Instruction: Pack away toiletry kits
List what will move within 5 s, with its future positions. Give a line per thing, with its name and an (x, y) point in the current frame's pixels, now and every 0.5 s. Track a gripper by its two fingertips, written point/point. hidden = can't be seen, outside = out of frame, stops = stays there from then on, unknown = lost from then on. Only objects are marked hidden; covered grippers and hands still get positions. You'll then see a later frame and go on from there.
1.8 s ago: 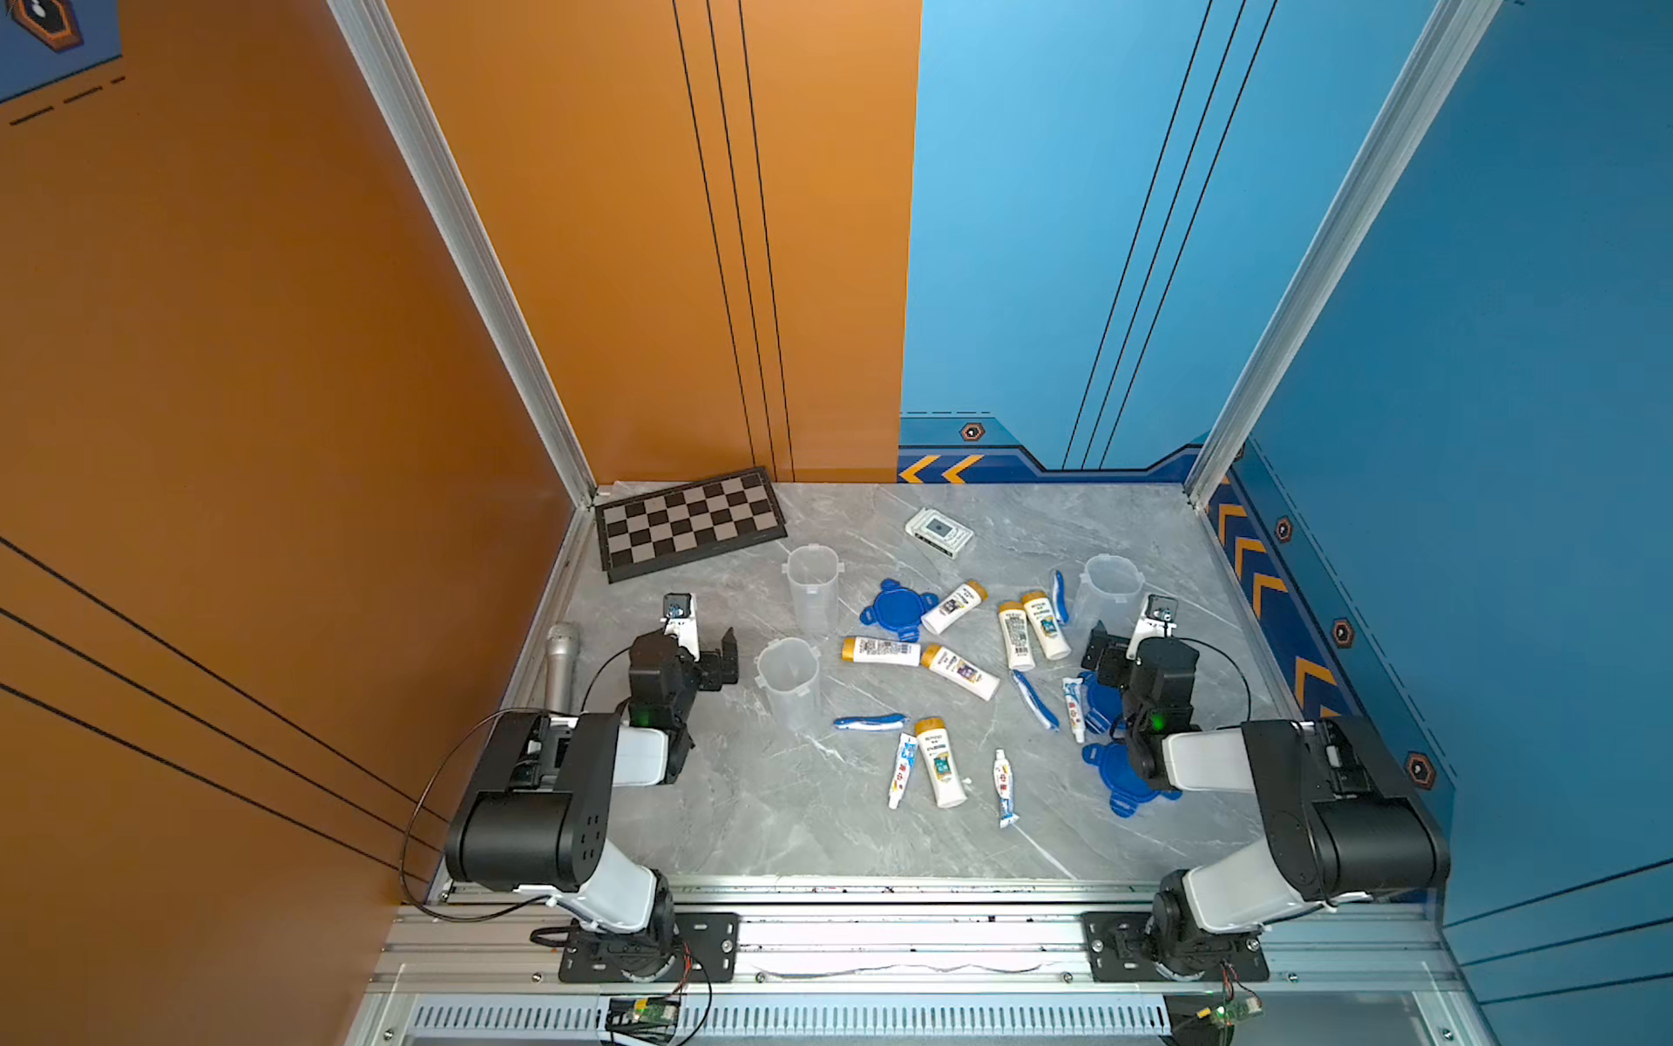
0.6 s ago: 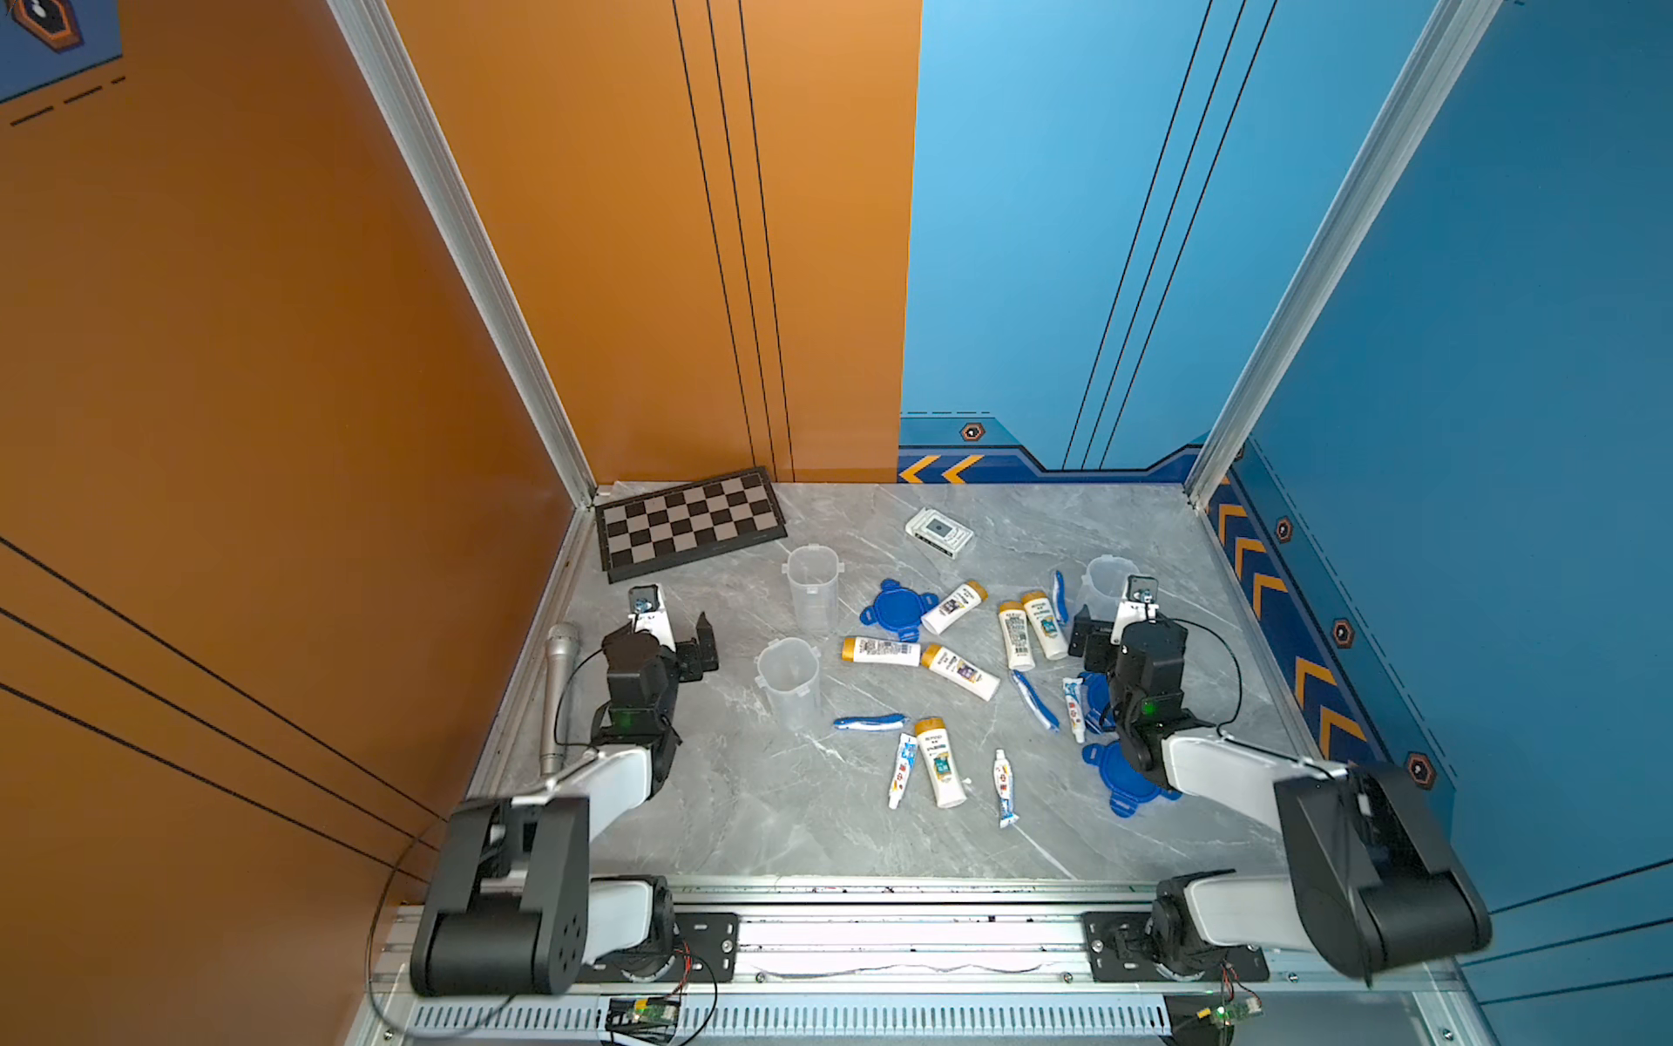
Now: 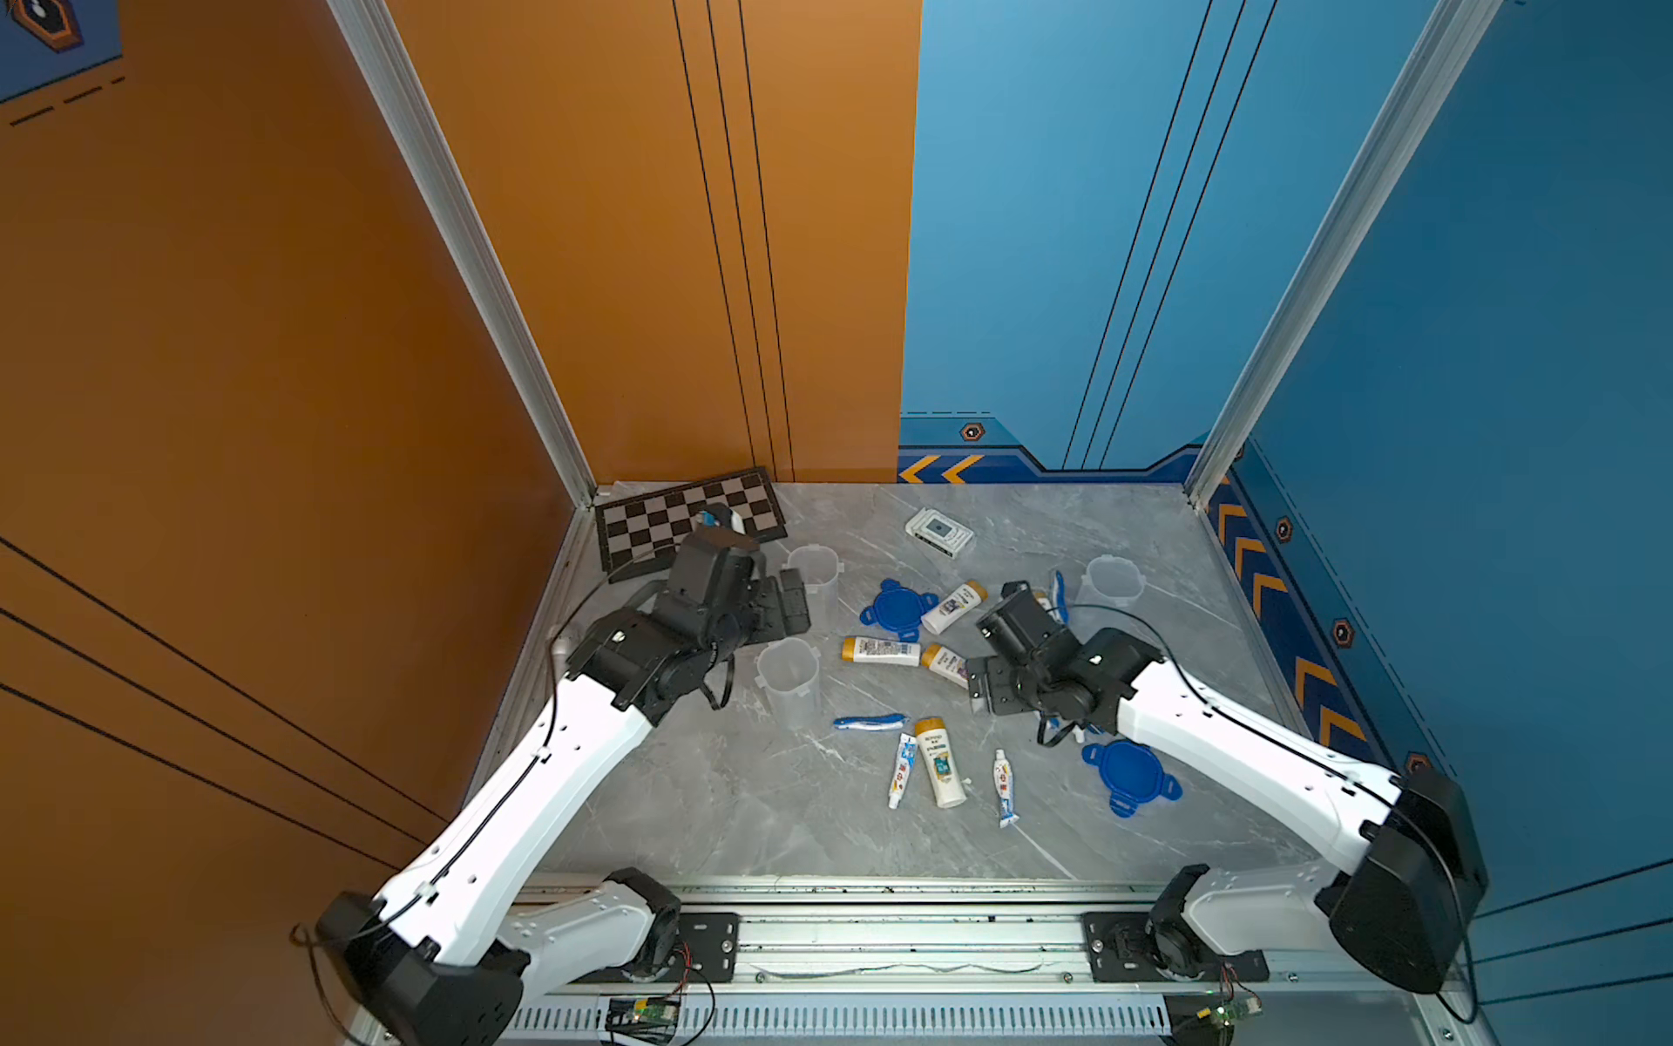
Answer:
white shampoo bottle with yellow cap: (941, 761) (941, 761) (941, 761) (939, 738) (926, 722) (903, 722) (859, 702) (784, 659) hidden hidden hidden
robot's left gripper: (731, 603)/(803, 590) (784, 721)/(860, 719) (775, 729)/(848, 721) (794, 735)/(859, 722) (849, 719)/(907, 704) (885, 717)/(913, 709) (861, 699)/(875, 695) (758, 619)/(775, 619) (760, 619)/(776, 620) (772, 636)/(788, 638) (777, 645)/(795, 646)
robot's right gripper: (976, 684)/(1047, 674) (934, 777)/(996, 751) (931, 780)/(969, 762) (947, 775)/(968, 765) (912, 753)/(929, 738) (888, 750)/(903, 735) (879, 743)/(925, 704) (920, 652)/(981, 638) (887, 672)/(943, 651) (863, 682)/(913, 651) (868, 677)/(916, 642)

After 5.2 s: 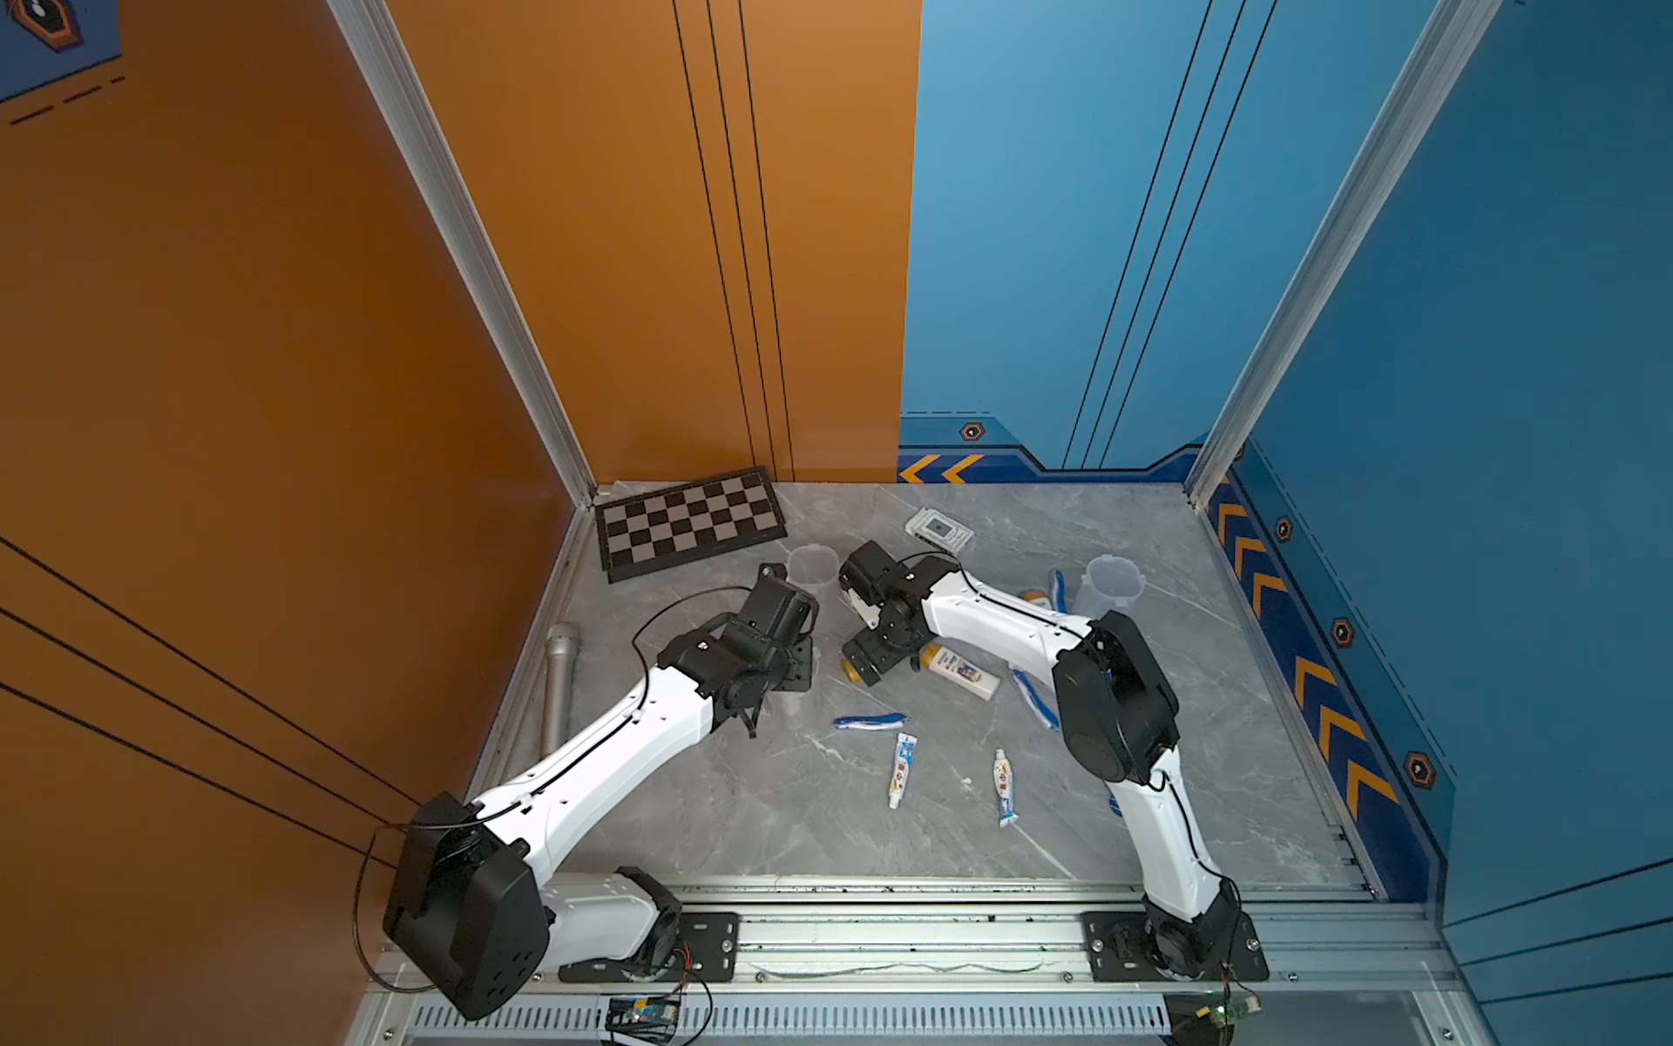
white shampoo bottle with yellow cap: (878, 656) (884, 656) (897, 677) (898, 679) (894, 677) (888, 678) (874, 692) (860, 703) (845, 701) (822, 698) (779, 647)
robot's left gripper: (770, 653)/(800, 655) (760, 649)/(802, 650) (752, 649)/(796, 647) (740, 639)/(787, 635) (715, 654)/(765, 647) (717, 663)/(769, 656) (745, 689)/(810, 674) (804, 679)/(854, 660) (836, 686)/(857, 677) (812, 668)/(825, 665) (763, 605)/(779, 604)
robot's right gripper: (864, 669)/(911, 634) (839, 661)/(885, 631) (858, 695)/(903, 665) (867, 726)/(910, 687) (879, 732)/(918, 697) (892, 708)/(911, 696) (909, 738)/(926, 723) (873, 748)/(889, 729) (851, 743)/(867, 724) (850, 733)/(891, 697) (951, 752)/(1007, 731)

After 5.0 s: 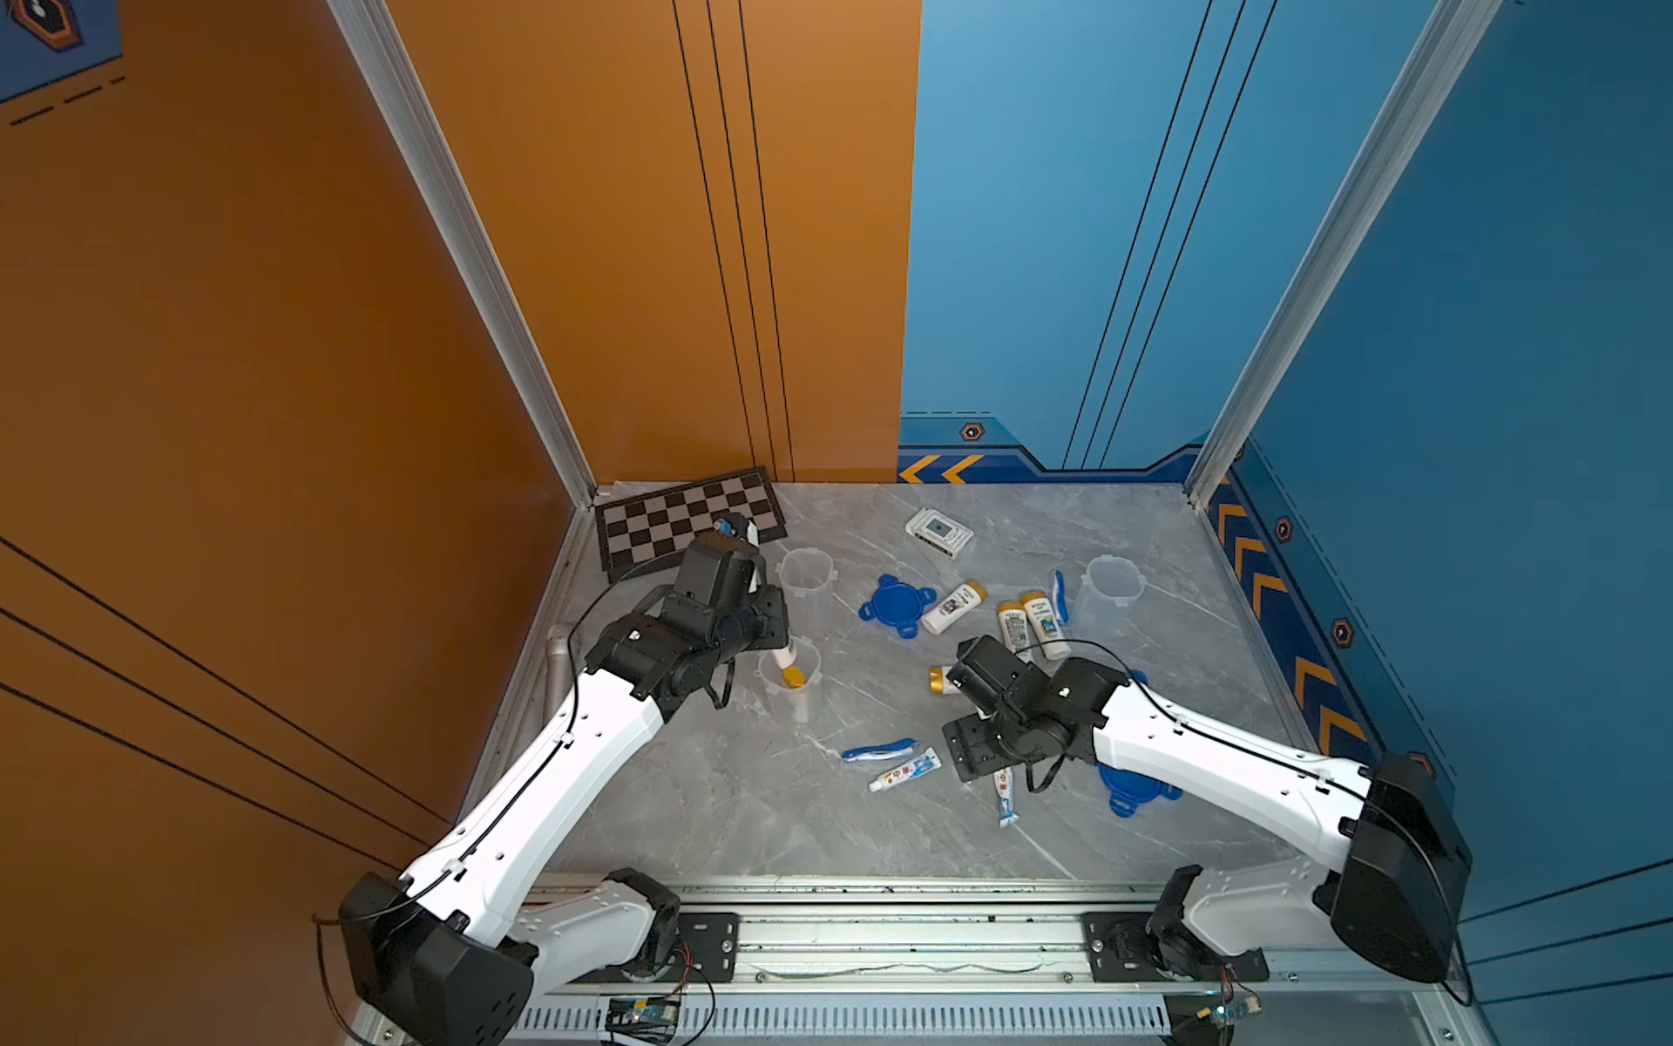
white shampoo bottle with yellow cap: (776, 643) (772, 649) (774, 655) (779, 667) (779, 680) (779, 683) (779, 683) (779, 683) (779, 683) hidden hidden
small toothpaste tube: (1004, 787) (1004, 787) (1004, 787) (1004, 787) (1004, 786) (994, 773) (958, 742) (942, 729) (921, 718) (899, 734) (876, 751)
robot's right gripper: (955, 755)/(1011, 735) (978, 779)/(1038, 765) (994, 791)/(1053, 778) (994, 797)/(1036, 788) (997, 793)/(1014, 789) (994, 776)/(1003, 773) (955, 753)/(964, 749) (937, 739)/(946, 734) (912, 725)/(922, 719) (896, 718)/(906, 711) (891, 729)/(928, 706)

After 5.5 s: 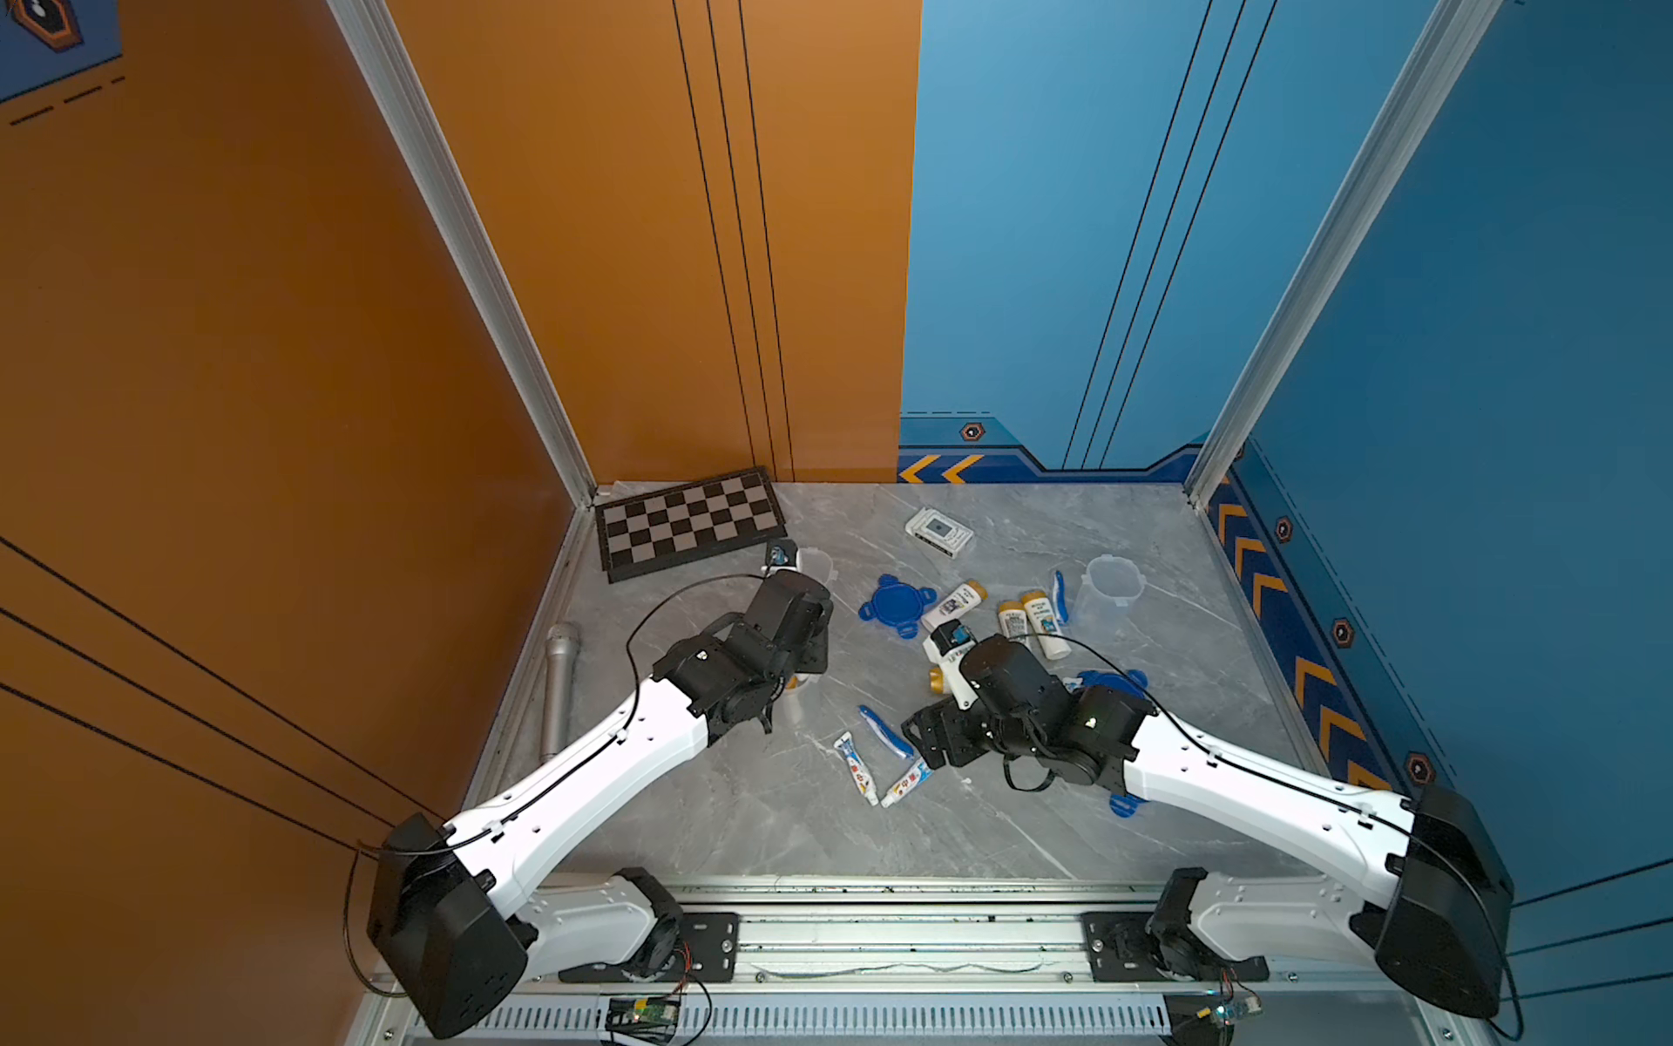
small toothpaste tube: (855, 766) (855, 766) (855, 766) (855, 766) (855, 766) (855, 766) (855, 766) (858, 765) (862, 764) (865, 758) (864, 730)
blue folding toothbrush: (886, 732) (886, 732) (887, 731) (890, 725) (899, 717) (863, 701) (839, 696) (820, 688) (802, 681) (787, 675) hidden
robot's left gripper: (791, 620)/(807, 621) (792, 642)/(807, 642) (790, 643)/(812, 644) (780, 642)/(814, 642) (758, 689)/(808, 672) (819, 694)/(862, 673) (835, 671)/(842, 666) (770, 622)/(780, 620) (777, 622)/(787, 622) (783, 641)/(797, 642) (756, 646)/(806, 645)
robot's right gripper: (904, 729)/(953, 706) (905, 748)/(953, 724) (883, 744)/(928, 719) (887, 740)/(907, 726) (896, 733)/(908, 725) (856, 715)/(868, 704) (839, 723)/(867, 697) (846, 748)/(883, 719) (853, 769)/(883, 746) (863, 767)/(877, 756) (878, 746)/(881, 743)

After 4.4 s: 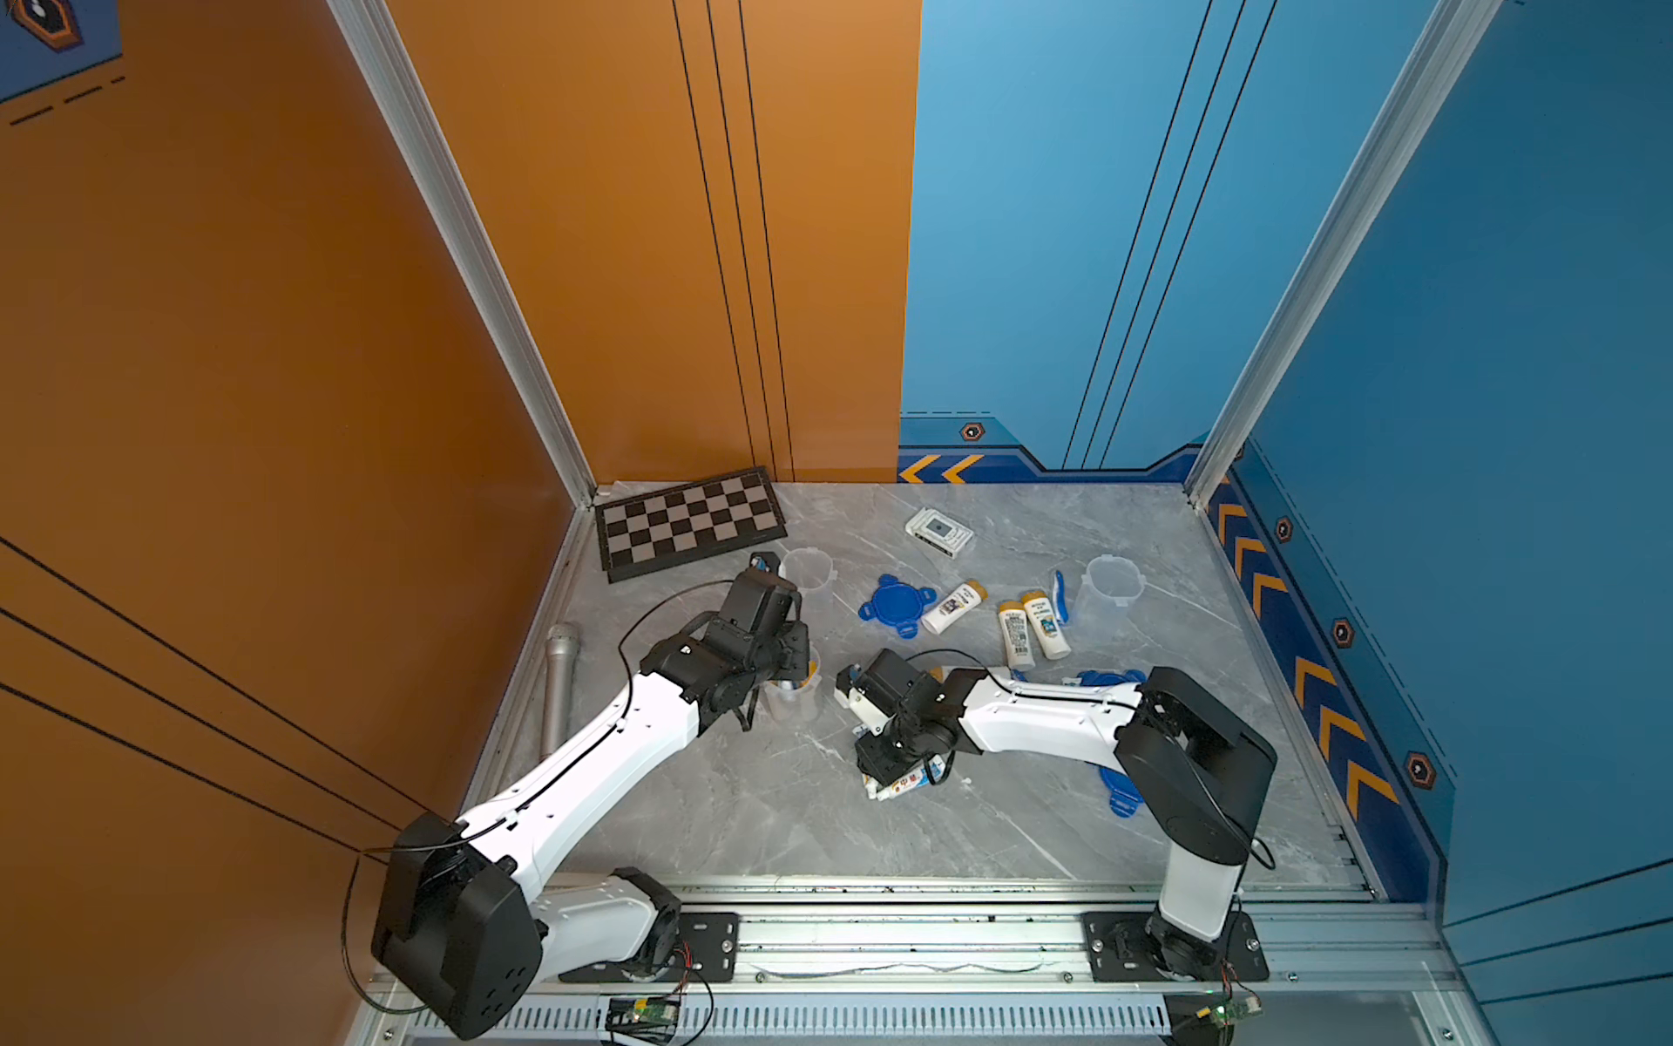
small toothpaste tube: (865, 764) (864, 735) (863, 707) (840, 690) (796, 665) (793, 672) stops
robot's left gripper: (784, 639)/(793, 639) (762, 643)/(806, 643) (788, 673)/(845, 665) (835, 664)/(842, 662) (783, 619)/(785, 619) (788, 605)/(789, 605) (789, 618)/(798, 620) (763, 620)/(814, 627) (730, 637)/(800, 632) (714, 646)/(780, 627) (715, 648)/(781, 628)
robot's right gripper: (862, 768)/(878, 755) (877, 757)/(881, 754) (863, 709)/(866, 706) (834, 695)/(840, 691) (860, 682)/(906, 657) (904, 672)/(958, 652) (922, 666)/(978, 649) (918, 616)/(974, 608) (878, 619)/(929, 603) (870, 608)/(919, 587) (875, 622)/(922, 599)

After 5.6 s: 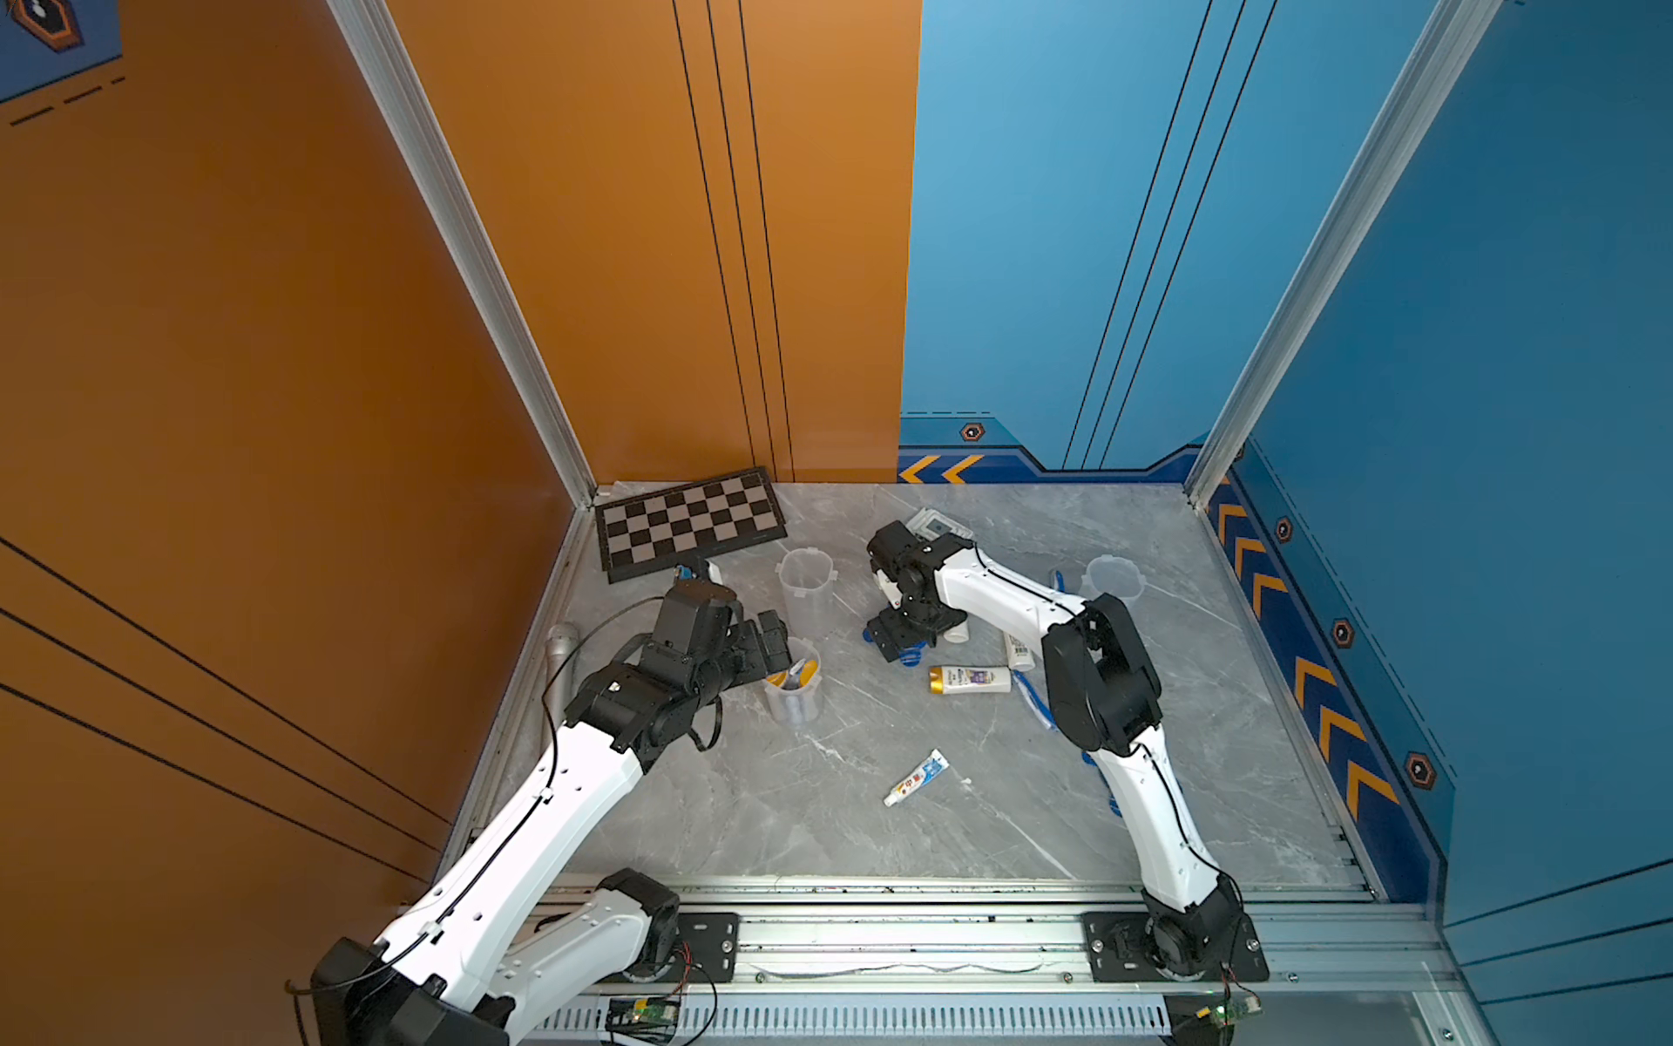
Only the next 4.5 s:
blue lid with tabs: (899, 633) (899, 631) (899, 629) (899, 628) (900, 631) (904, 642) (883, 646) (817, 653) (784, 664) (783, 670)
robot's left gripper: (717, 649)/(783, 629) (718, 649)/(784, 630) (718, 649)/(784, 629) (717, 653)/(783, 634) (694, 673)/(756, 649) (708, 660)/(758, 640) (698, 658)/(746, 635) (691, 658)/(738, 633) (687, 660)/(733, 634) (724, 673)/(771, 652)
robot's right gripper: (887, 652)/(935, 626) (883, 674)/(935, 656) (893, 663)/(922, 656) (902, 660)/(925, 655) (907, 658)/(923, 654) (918, 664)/(935, 657) (901, 667)/(917, 655) (846, 679)/(859, 663) (802, 686)/(814, 671) (808, 691)/(820, 675)

